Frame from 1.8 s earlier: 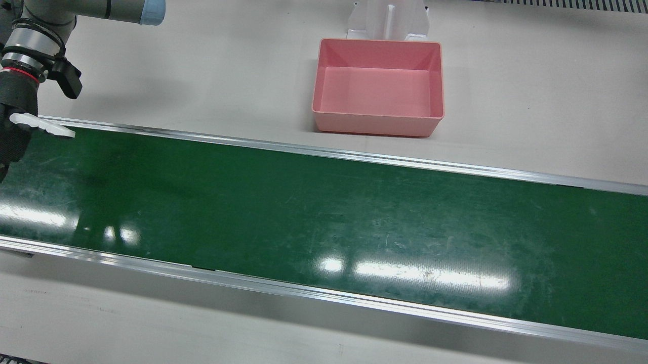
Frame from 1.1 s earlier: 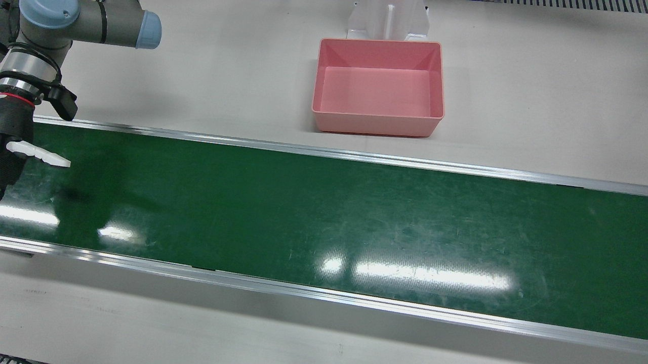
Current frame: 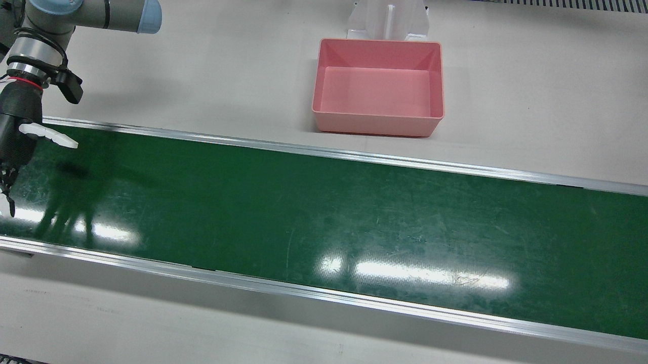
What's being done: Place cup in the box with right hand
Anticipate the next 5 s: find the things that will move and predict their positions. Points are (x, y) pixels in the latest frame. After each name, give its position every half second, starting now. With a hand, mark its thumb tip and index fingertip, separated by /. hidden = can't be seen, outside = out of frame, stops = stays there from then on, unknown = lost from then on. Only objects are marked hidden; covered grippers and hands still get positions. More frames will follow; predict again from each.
blue plastic cup: hidden hidden (624, 250) (565, 243) (506, 236) (462, 230) (420, 224) (365, 216) (302, 208) (242, 200) (212, 196)
robot hand: (78, 146)/(0, 224) (75, 146)/(0, 225) (74, 146)/(0, 226) (73, 146)/(0, 226) (73, 147)/(0, 226) (73, 146)/(0, 227) (73, 145)/(0, 228) (77, 146)/(4, 231) (85, 148)/(12, 234) (92, 149)/(18, 238) (94, 148)/(18, 237)

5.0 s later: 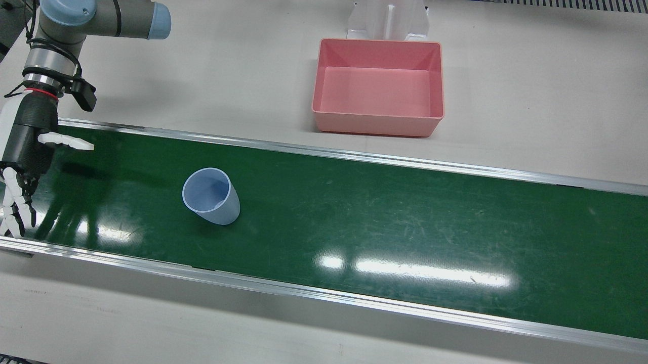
blue plastic cup: (211, 196) (174, 191) (138, 187) (103, 183) (80, 180) (116, 150) (153, 119) (233, 93) (322, 67) (357, 68) (347, 91)
robot hand: (94, 148)/(18, 237) (99, 149)/(26, 237) (104, 150)/(34, 238) (109, 156)/(51, 234) (114, 169)/(93, 215) (150, 136)/(132, 195) (185, 103)/(171, 175) (257, 67)/(254, 135) (335, 30)/(347, 90) (316, 41)/(314, 104) (215, 92)/(174, 167)

